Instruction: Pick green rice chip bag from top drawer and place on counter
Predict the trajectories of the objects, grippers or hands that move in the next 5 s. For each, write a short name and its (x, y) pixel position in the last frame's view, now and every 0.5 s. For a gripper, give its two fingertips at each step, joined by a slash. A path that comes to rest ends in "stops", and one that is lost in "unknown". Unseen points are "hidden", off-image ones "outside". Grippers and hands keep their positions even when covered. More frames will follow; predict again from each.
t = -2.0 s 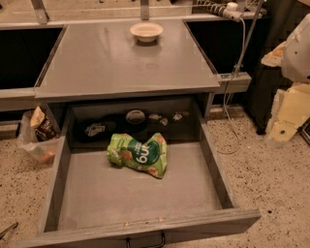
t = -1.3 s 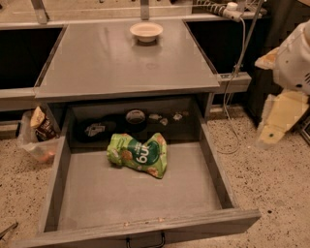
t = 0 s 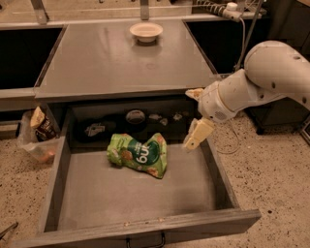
green rice chip bag: (139, 154) (139, 154) (139, 154) (136, 155) (137, 156) (134, 160) (133, 162) (140, 165) (147, 167) (165, 164) (170, 159)
robot gripper with beige fingers: (186, 93)/(186, 149) (173, 111)/(176, 163) (159, 129)/(166, 177) (149, 132)/(156, 179) (145, 131)/(152, 177) (138, 134)/(143, 176) (135, 138)/(137, 173) (142, 141)/(142, 173) (149, 143)/(148, 172) (166, 142)/(164, 170) (170, 138)/(169, 165)

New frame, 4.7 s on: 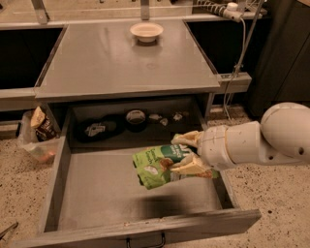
green rice chip bag: (171, 163) (170, 157) (169, 151) (167, 139) (156, 95) (141, 48) (125, 12) (126, 14) (126, 23) (125, 35) (125, 49)
robot gripper with beige fingers: (171, 141)/(170, 169) (169, 136)/(169, 164) (167, 131)/(167, 158) (165, 118)/(166, 146) (154, 70)/(156, 101) (138, 24)/(141, 53) (119, 0)/(122, 16) (122, 0)/(124, 18) (123, 4)/(123, 27) (124, 13)/(122, 39) (126, 29)/(122, 52)

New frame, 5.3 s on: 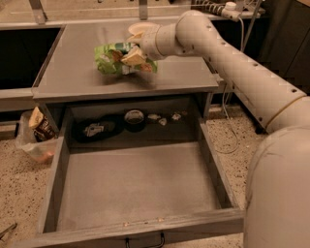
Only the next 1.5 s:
robot gripper with beige fingers: (127, 40)/(122, 61) (128, 42)/(121, 63) (129, 45)/(121, 65) (129, 47)/(121, 67)

